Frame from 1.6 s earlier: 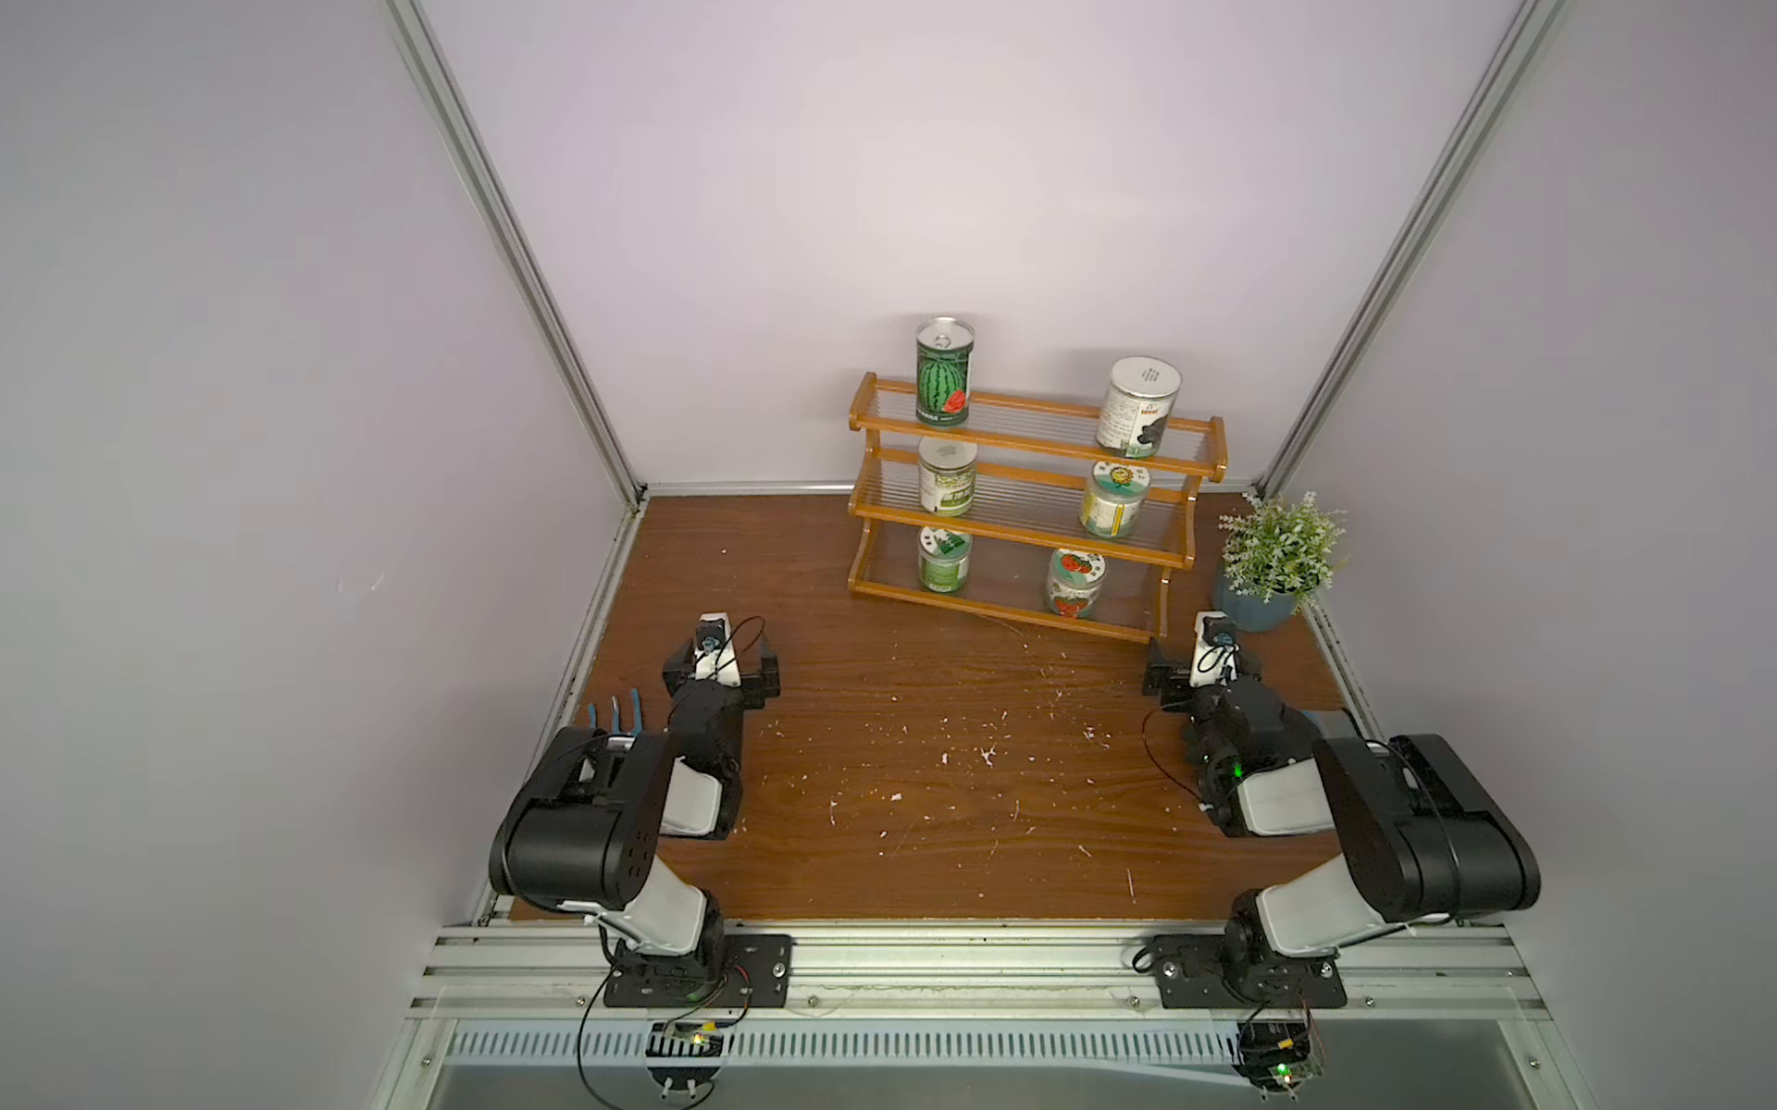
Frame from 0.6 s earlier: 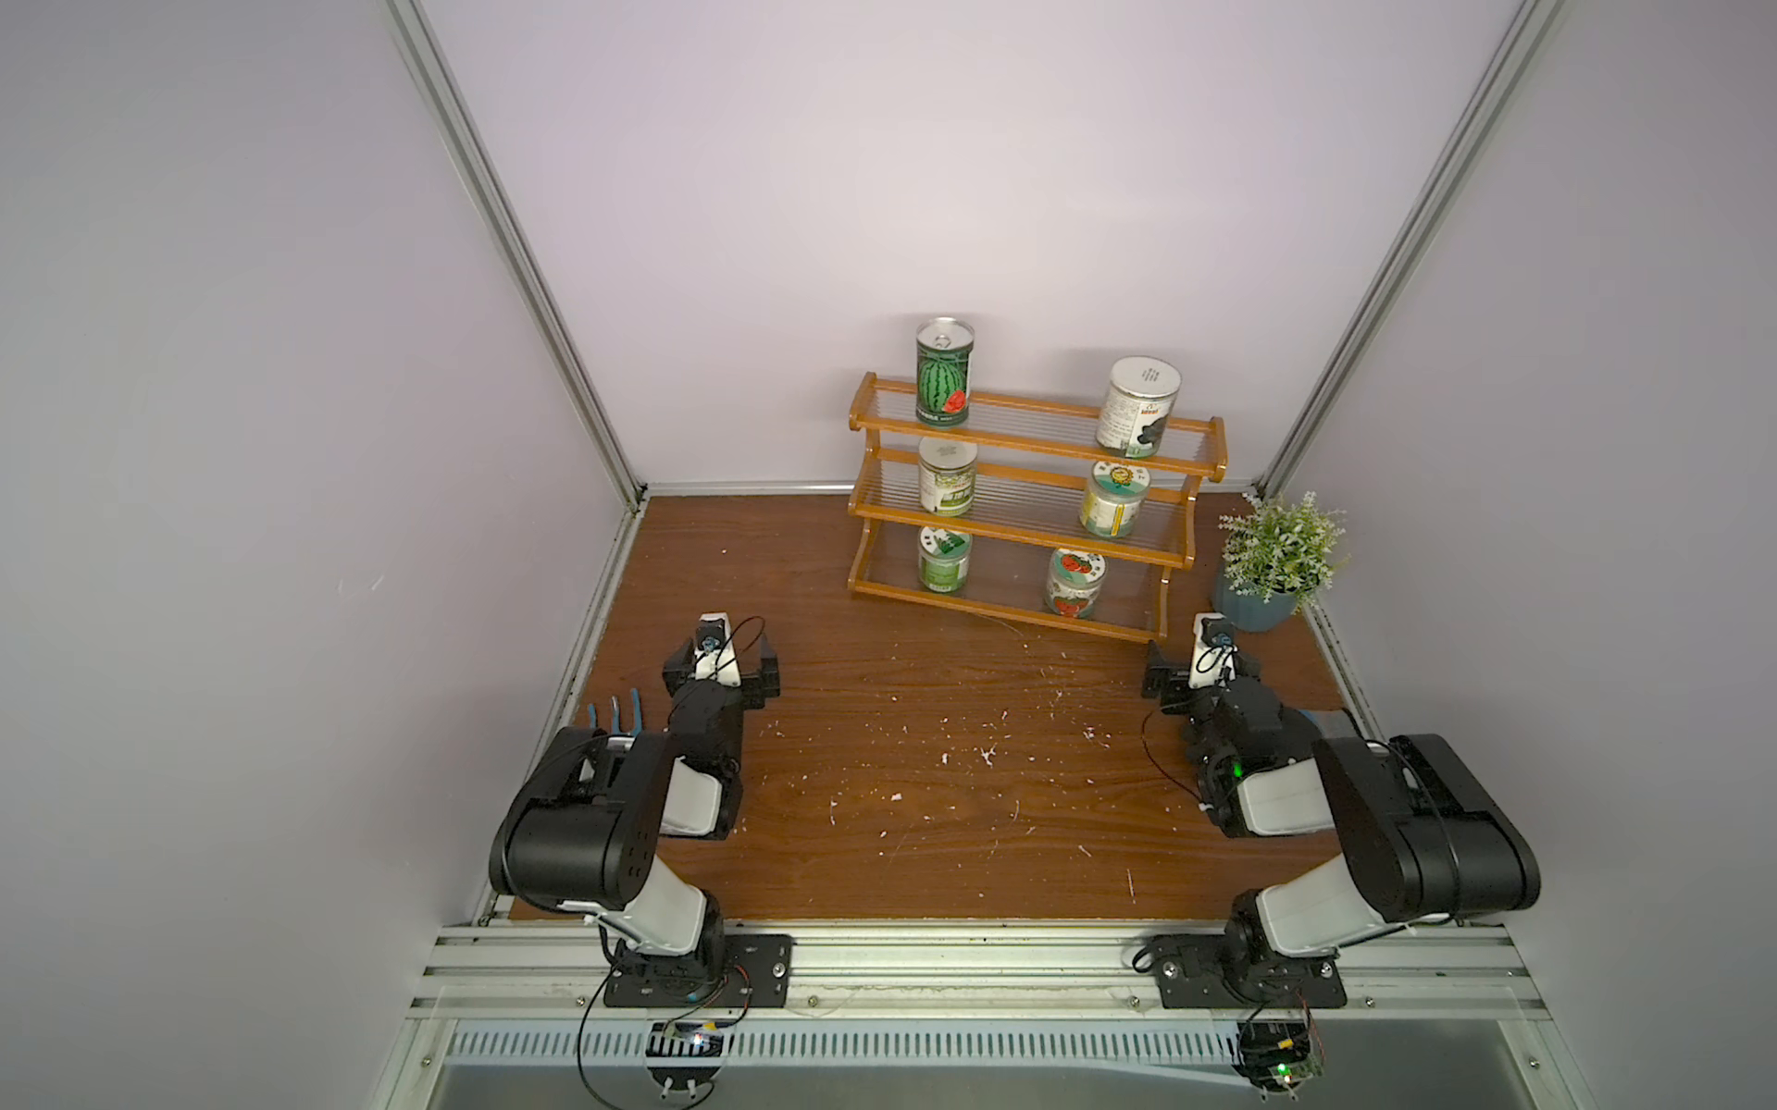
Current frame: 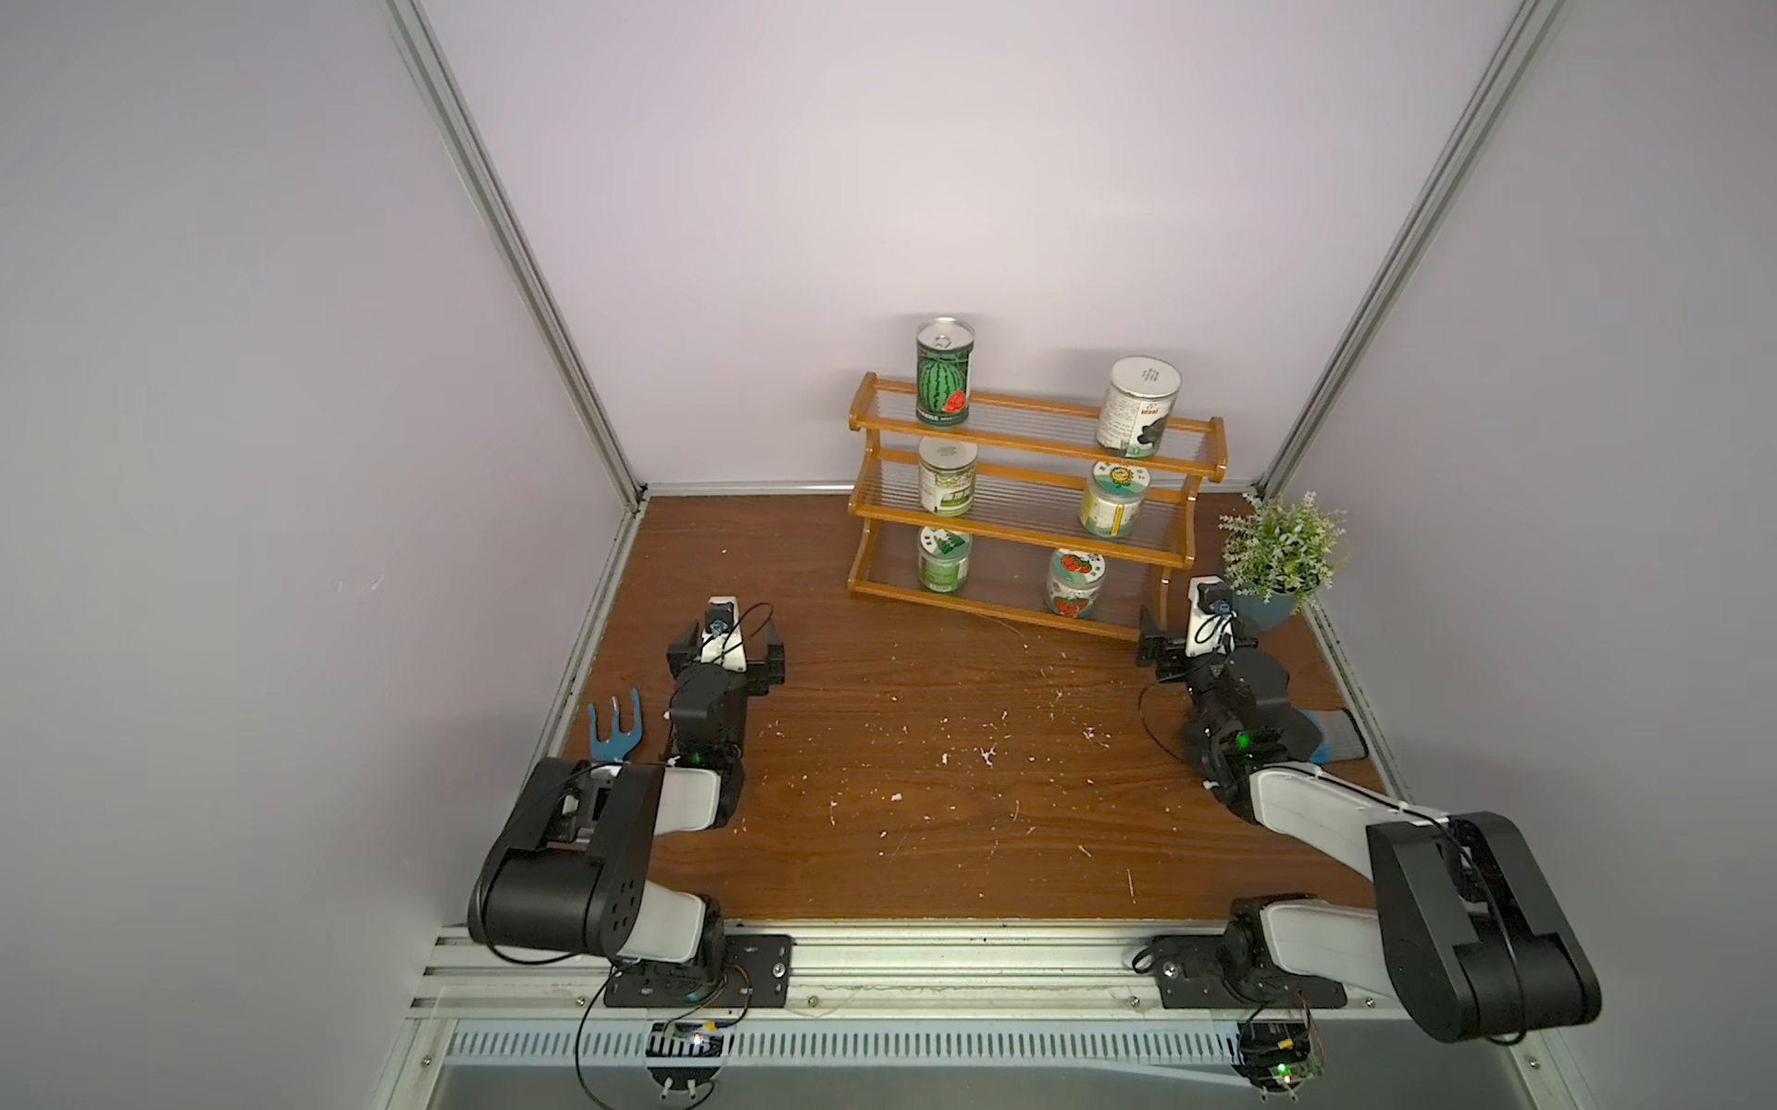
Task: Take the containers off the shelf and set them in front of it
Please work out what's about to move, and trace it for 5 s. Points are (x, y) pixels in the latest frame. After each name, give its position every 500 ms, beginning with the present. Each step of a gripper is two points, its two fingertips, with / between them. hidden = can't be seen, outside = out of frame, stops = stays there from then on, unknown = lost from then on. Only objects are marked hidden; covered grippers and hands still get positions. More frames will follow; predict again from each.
white can: (1136, 408) (1136, 408) (1136, 408) (1136, 408) (1132, 407) (1129, 406) (1130, 404) (1136, 425) (1126, 516) (1097, 643) (1097, 684)
robot's left gripper: (701, 622)/(771, 623) (736, 589)/(803, 594) (750, 591)/(816, 600) (756, 594)/(821, 604) stops
robot's right gripper: (1143, 607)/(1215, 602) (1123, 547)/(1193, 538) (1129, 440)/(1204, 432) (1116, 397)/(1189, 392) (1105, 388)/(1177, 382) (1100, 390)/(1159, 385) (1100, 392)/(1159, 386) (1113, 395)/(1175, 383) (1090, 511)/(1148, 493) (1060, 658)/(1110, 633) (1064, 685)/(1115, 666)

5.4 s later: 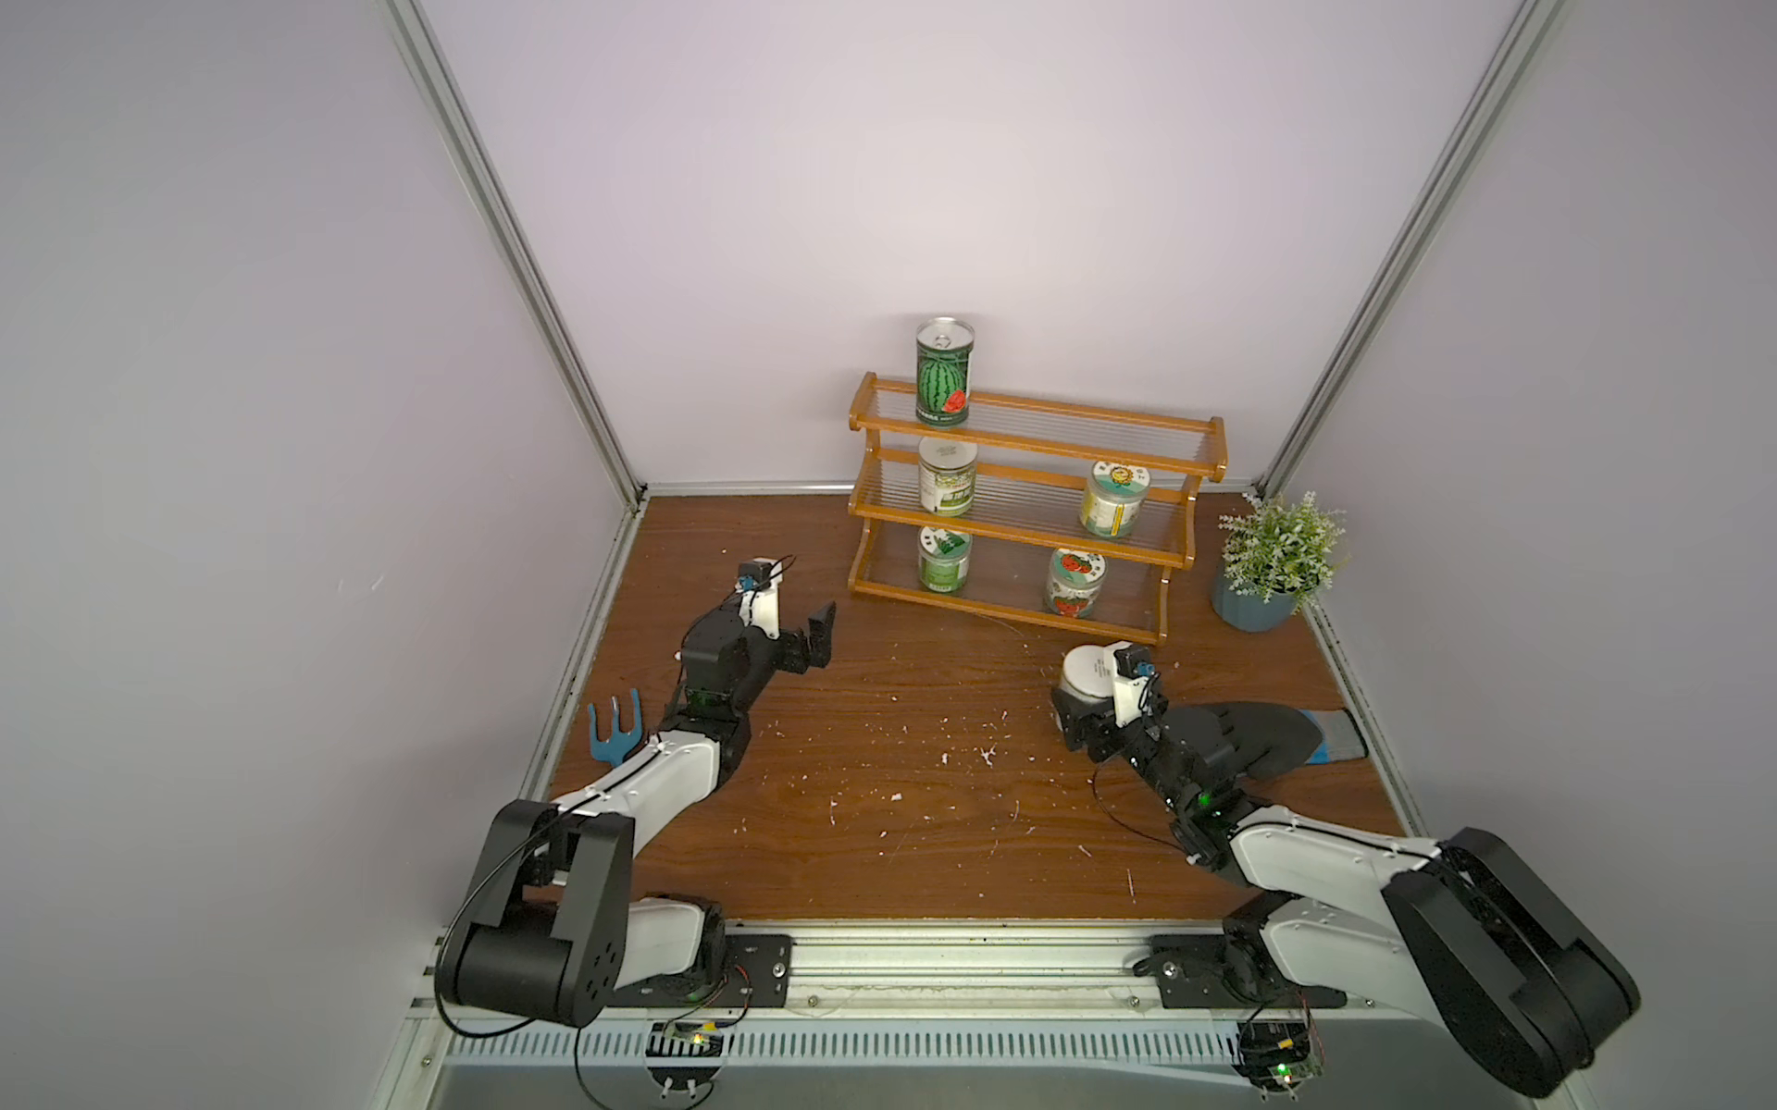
robot's left gripper: (772, 594)/(835, 606) (774, 597)/(837, 610) (774, 597)/(837, 610) (773, 597)/(837, 610) (794, 581)/(856, 600) (841, 462)/(901, 498) (887, 376)/(946, 414) (901, 363)/(959, 390) (923, 359)/(979, 386) (931, 363)/(974, 382) (926, 354)/(970, 375)
robot's right gripper: (1054, 689)/(1104, 670) (1044, 683)/(1092, 665) (1041, 692)/(1090, 675) (1036, 692)/(1094, 673) (1048, 656)/(1111, 637) (1041, 661)/(1102, 639) stops

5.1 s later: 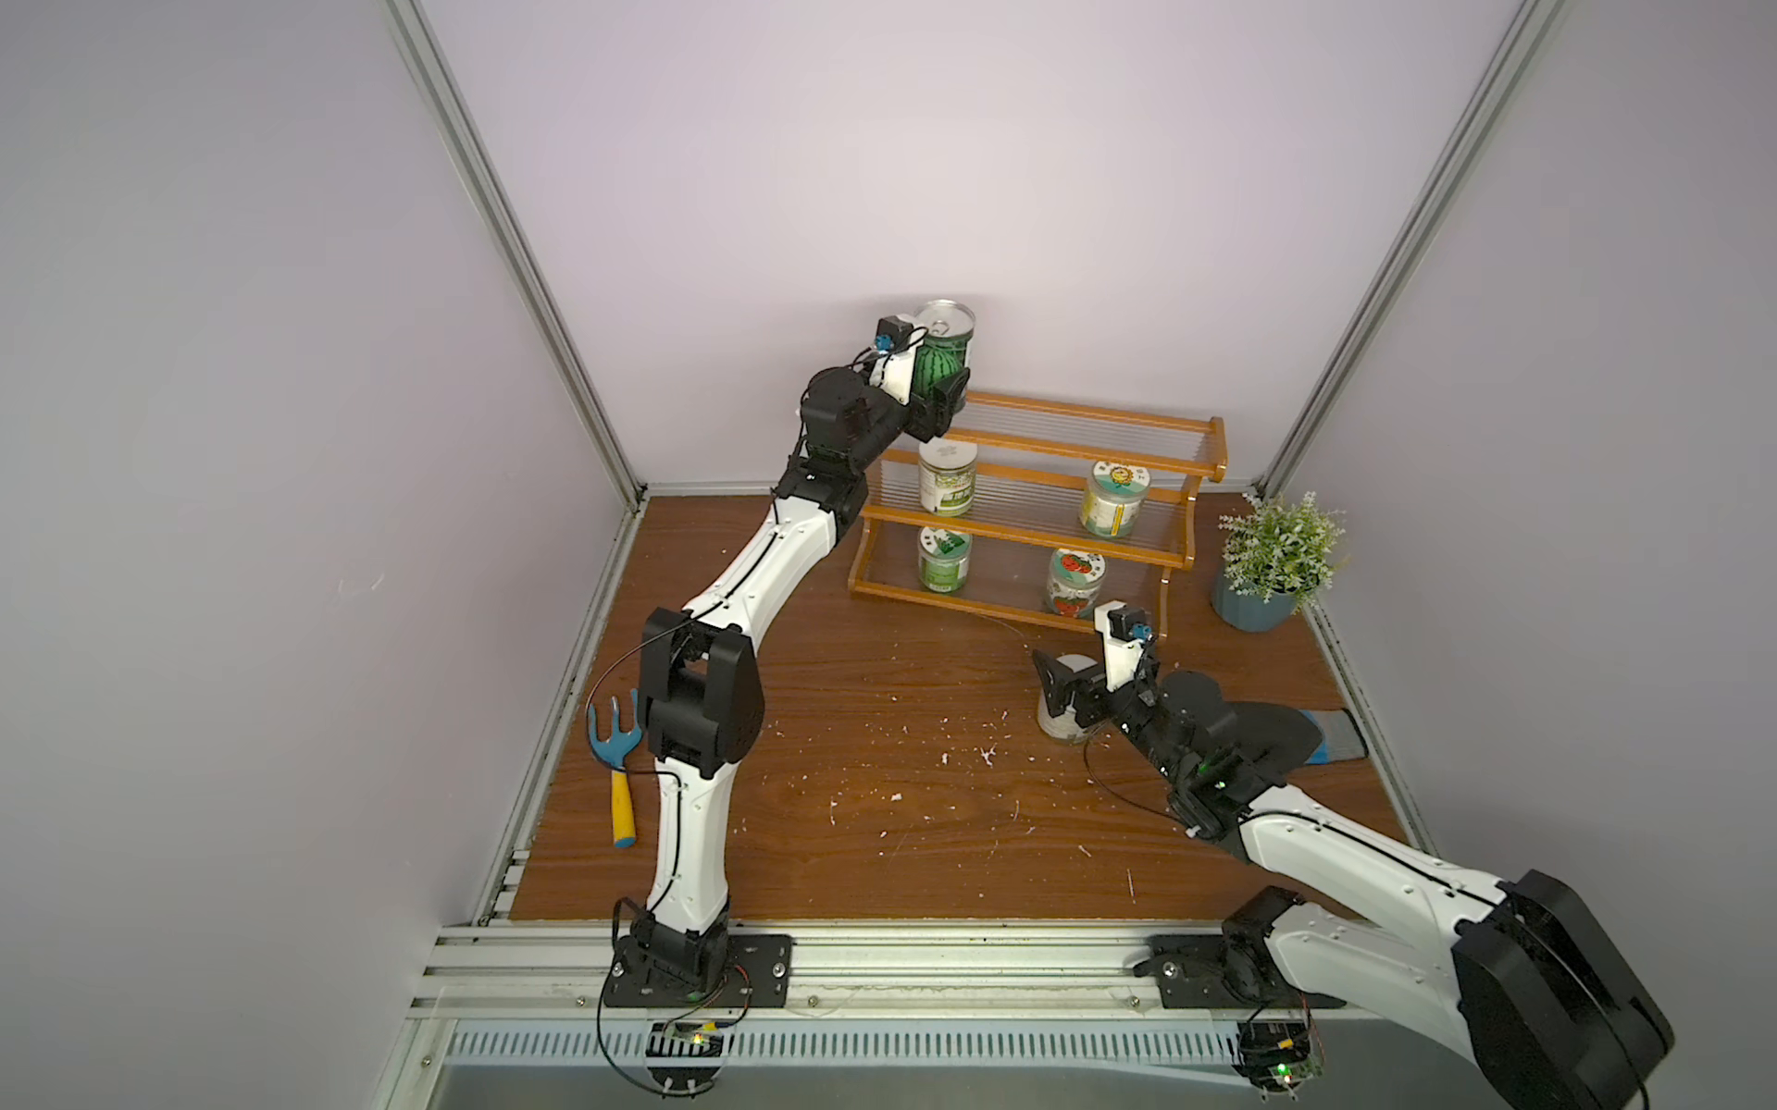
dark green watermelon can: (941, 355) (919, 427) (903, 539) (879, 607) (862, 641) (856, 654) (859, 658) stops
robot's left gripper: (923, 348)/(967, 370) (900, 421)/(946, 446) (881, 542)/(926, 569) (854, 612)/(899, 636) (841, 637)/(887, 656) (835, 651)/(880, 668) (841, 649)/(886, 666) (839, 657)/(889, 675) (829, 661)/(889, 681) (819, 626)/(885, 649) (822, 604)/(890, 630)
robot's right gripper: (1033, 653)/(1093, 629) (1038, 648)/(1099, 623) (1041, 645)/(1103, 620) (1050, 653)/(1112, 627) (1053, 661)/(1115, 636) (1054, 663)/(1115, 638) (1052, 664)/(1114, 639) (1051, 664)/(1112, 640) (1053, 662)/(1115, 639) (1052, 656)/(1116, 634) (1074, 587)/(1142, 578)

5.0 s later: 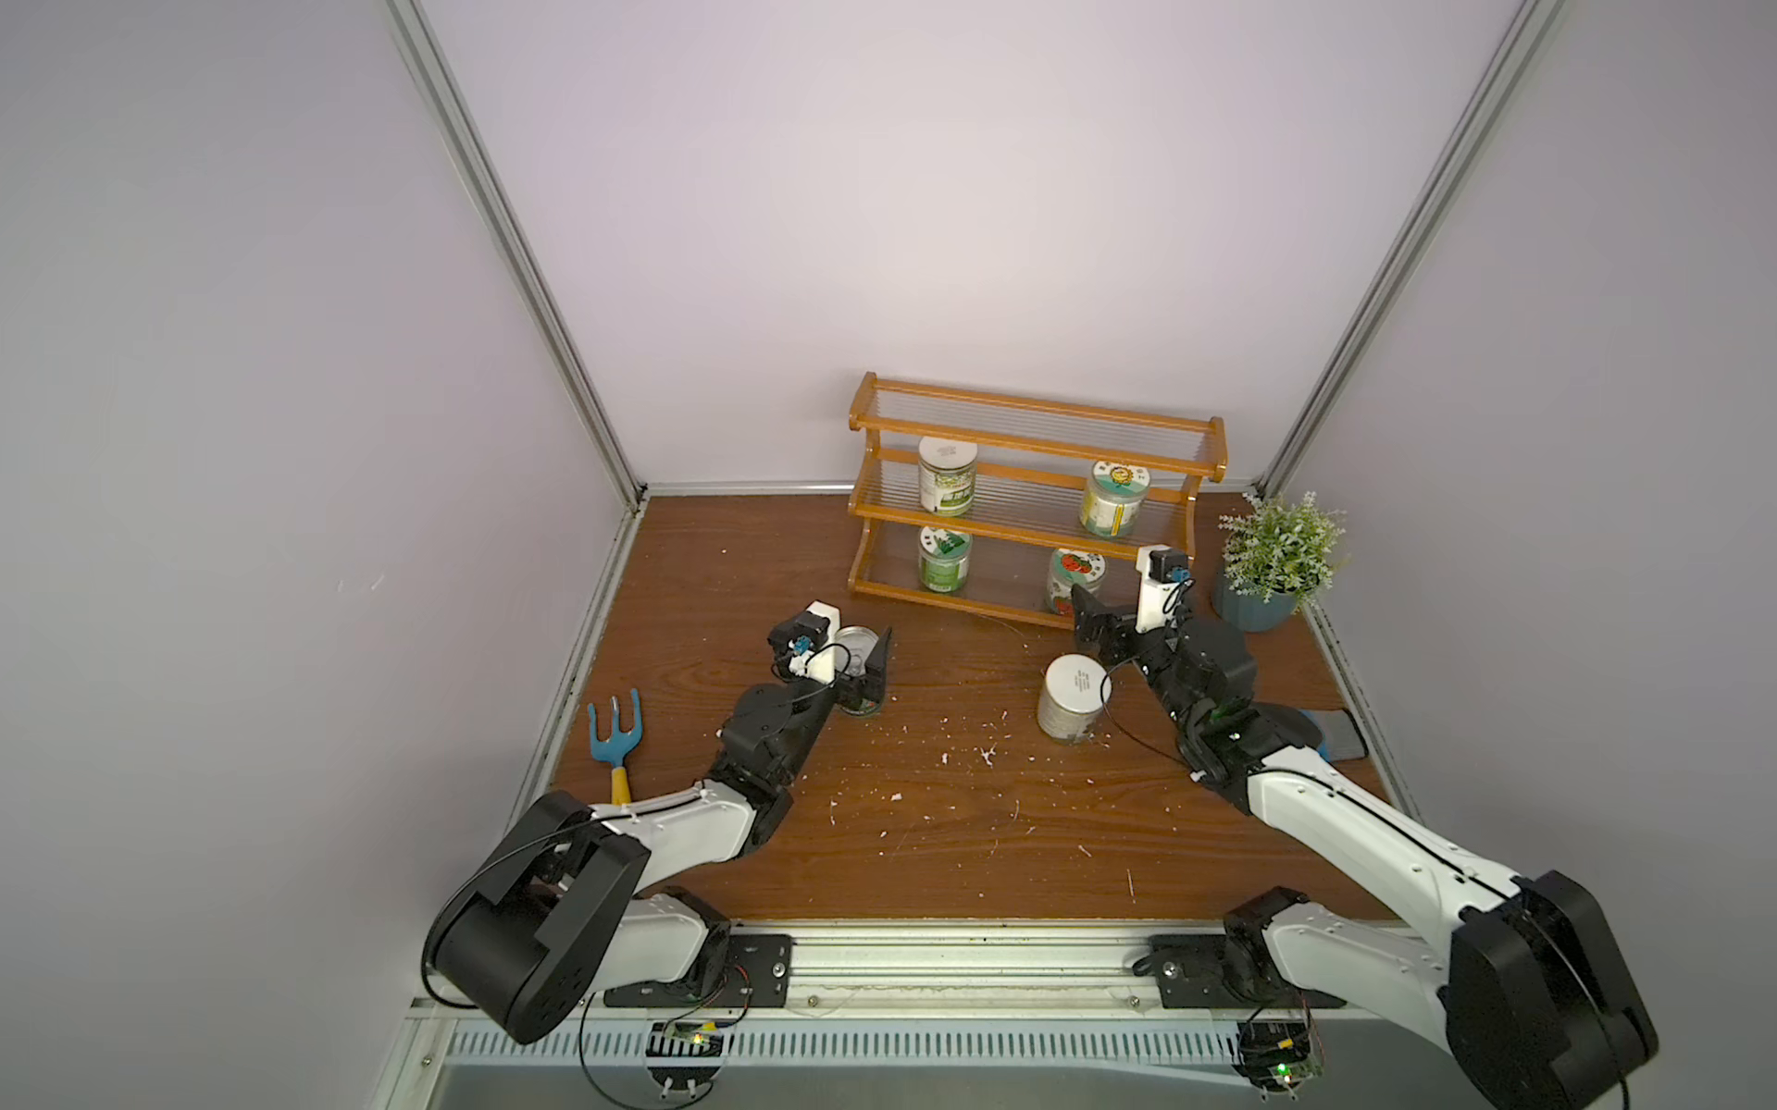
jar with yellow label: (1113, 499) (1113, 499) (1113, 499) (1113, 499) (1113, 499) (1113, 497) (1105, 499) (1091, 534) (1076, 599) (1063, 669) (1062, 727)
robot's left gripper: (822, 604)/(890, 630) (816, 581)/(884, 602) (812, 578)/(878, 597) stops
robot's right gripper: (1074, 587)/(1142, 578) (1075, 543)/(1144, 536) (1085, 511)/(1156, 507) (1089, 506)/(1158, 502) (1085, 490)/(1153, 488) (1093, 487)/(1147, 484) (1082, 494)/(1135, 487) (1073, 525)/(1124, 510) (1052, 610)/(1096, 579) (1048, 685)/(1085, 646) (1033, 744)/(1070, 707)

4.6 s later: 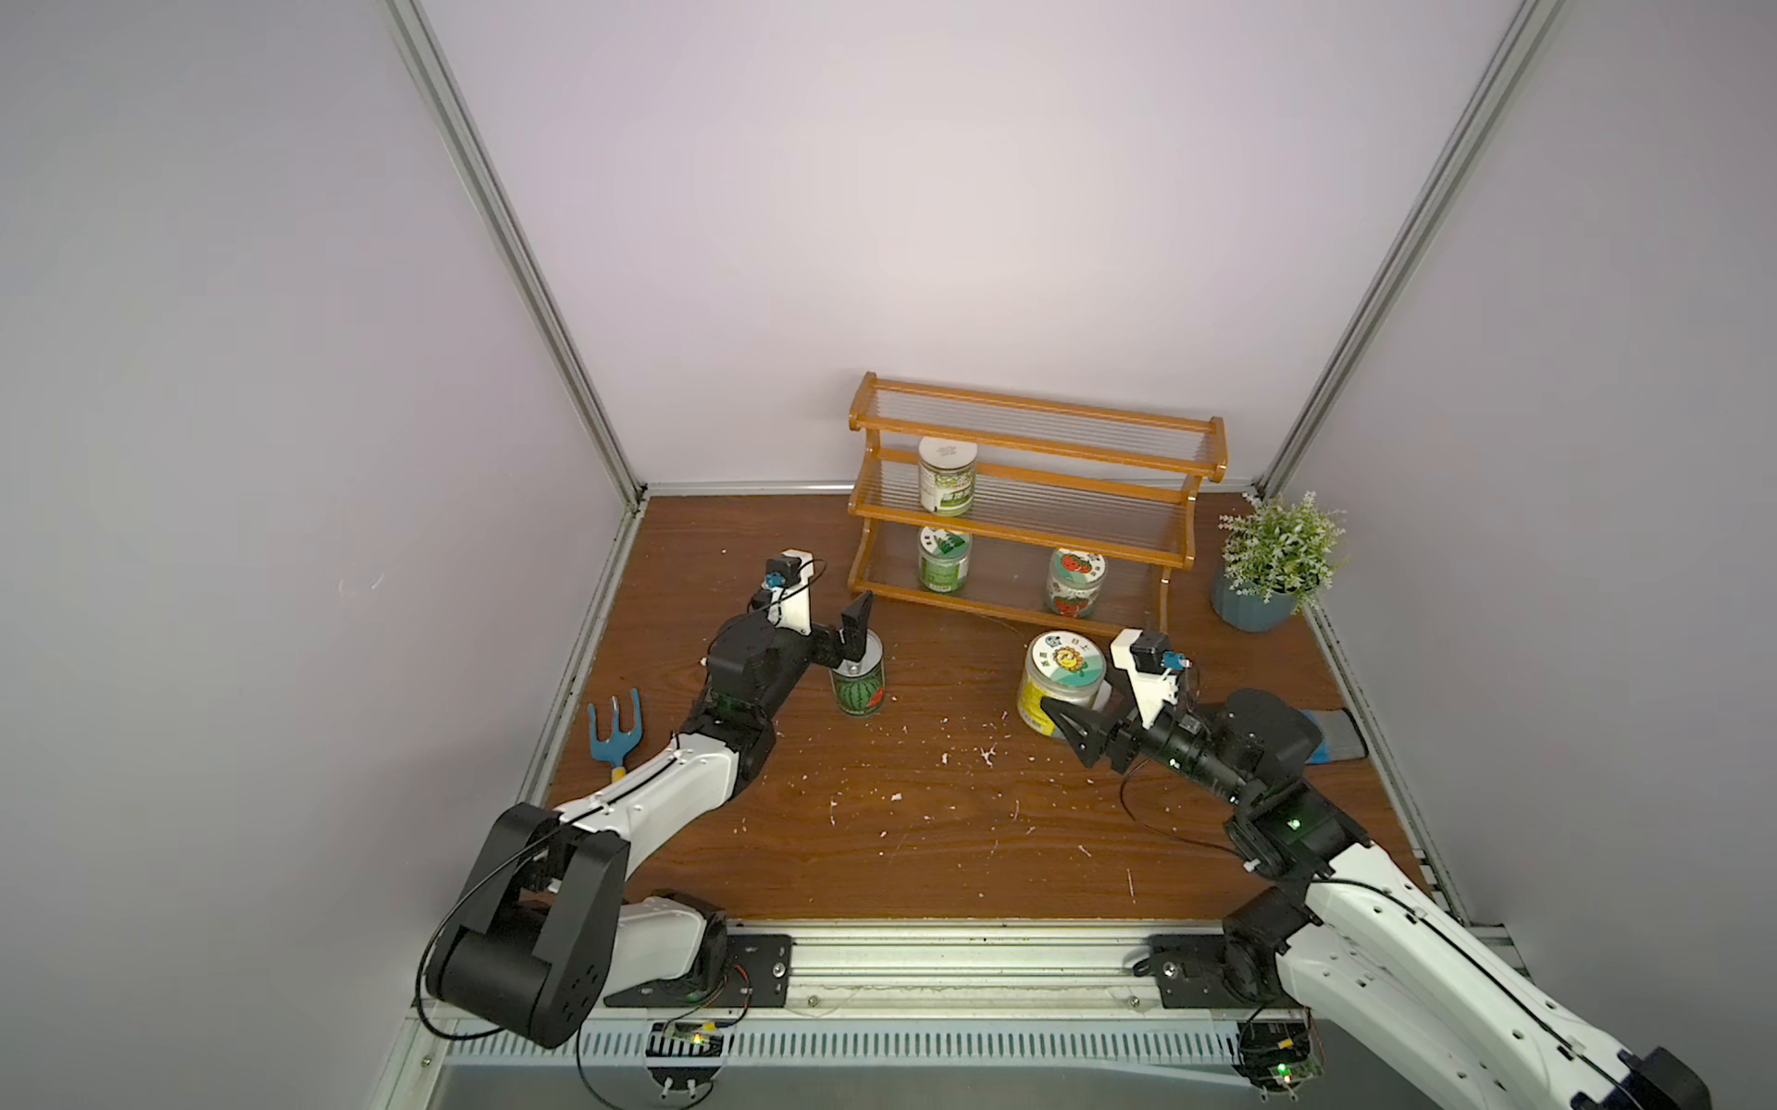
jar with yellow label: (1061, 683) (1063, 738) (1065, 759) stops
robot's left gripper: (806, 579)/(869, 594) (805, 579)/(869, 593) (805, 578)/(868, 593) (803, 576)/(867, 591) (803, 576)/(867, 591) (805, 576)/(869, 593) (848, 517)/(910, 540) (886, 487)/(942, 513) (907, 465)/(961, 492) (923, 449)/(977, 476) (932, 449)/(977, 471)
robot's right gripper: (1046, 697)/(1081, 658) (1034, 751)/(1073, 716) (1045, 767)/(1089, 739) (1046, 760)/(1092, 738) (1041, 759)/(1101, 736) (1046, 759)/(1106, 736) (1041, 725)/(1103, 700) (1011, 652)/(1076, 626) (1020, 638)/(1084, 614) stops

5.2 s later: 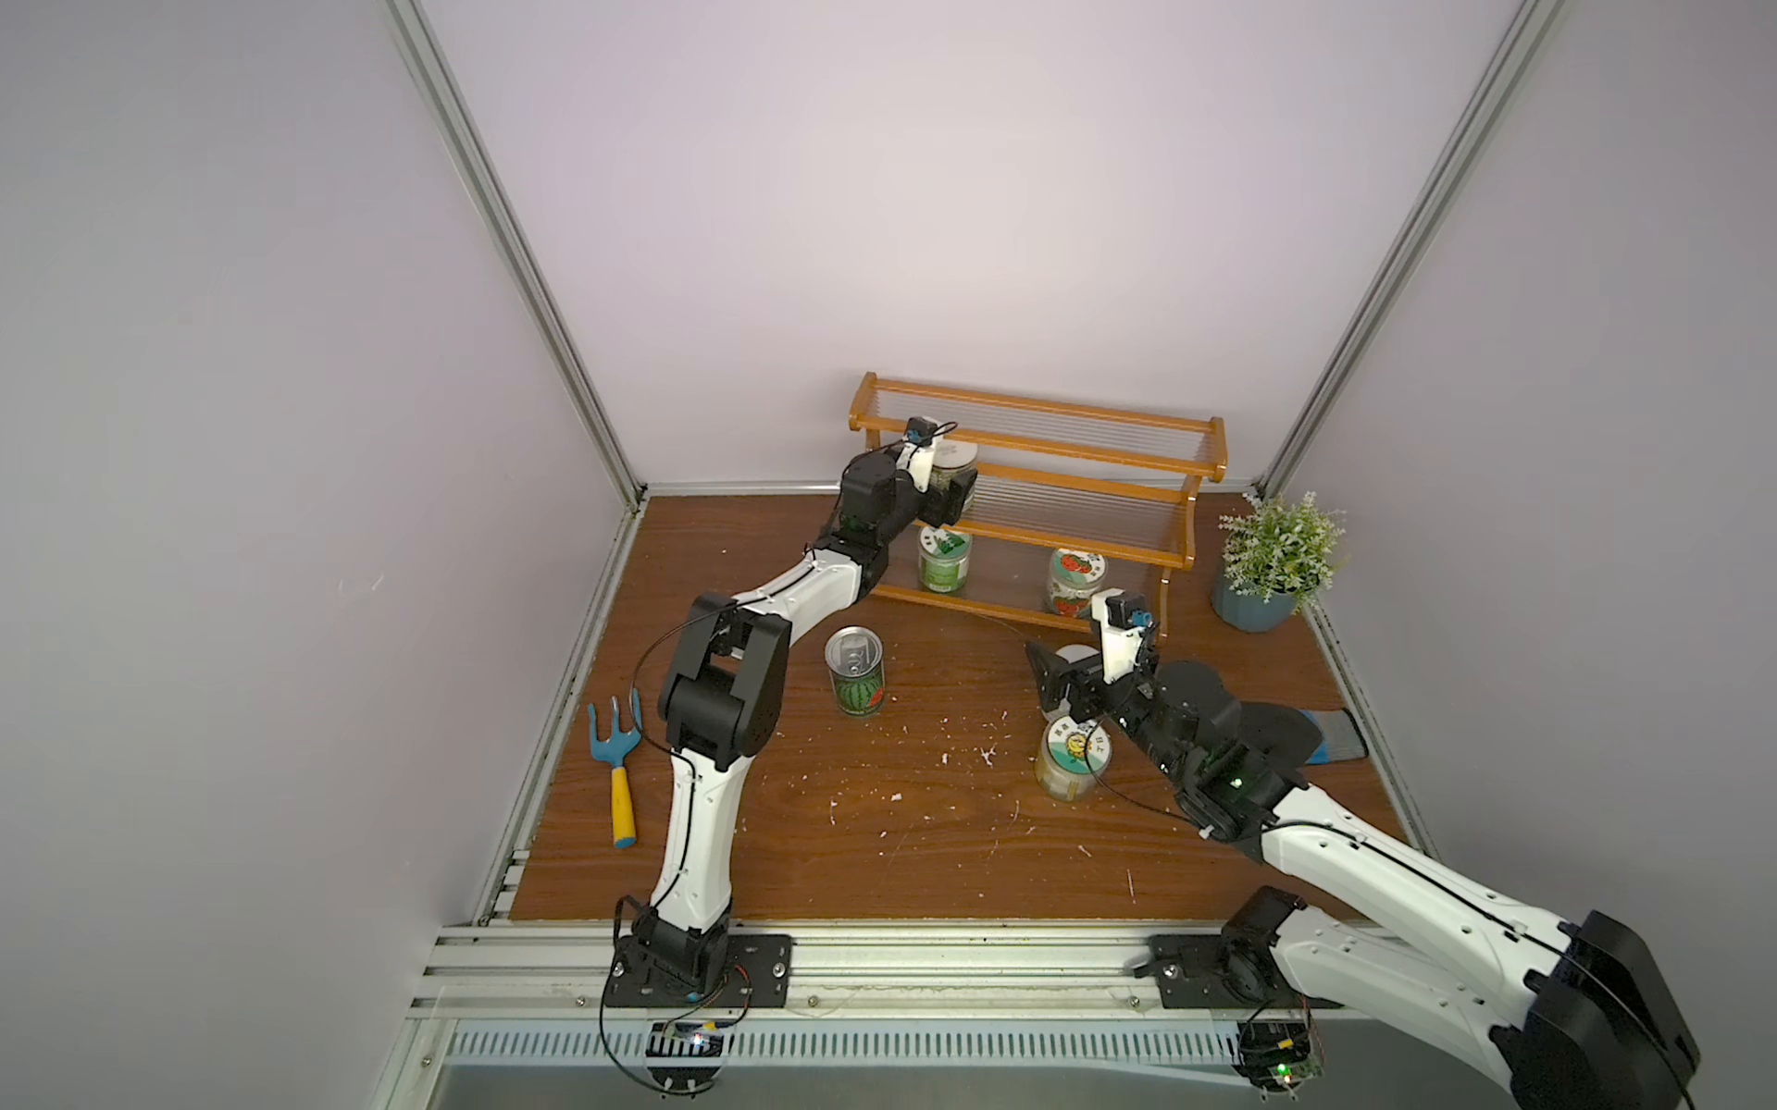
pale green can with white lid: (947, 477) (941, 480) (936, 491) (924, 547) (912, 602) (900, 658) (889, 703) (869, 729) (852, 732) stops
robot's left gripper: (932, 451)/(977, 473) (924, 455)/(970, 479) (917, 471)/(963, 496) (901, 494)/(950, 522) (887, 548)/(939, 585) (879, 629)/(930, 671) (874, 684)/(924, 724) (842, 715)/(895, 745) (826, 715)/(881, 738) stops

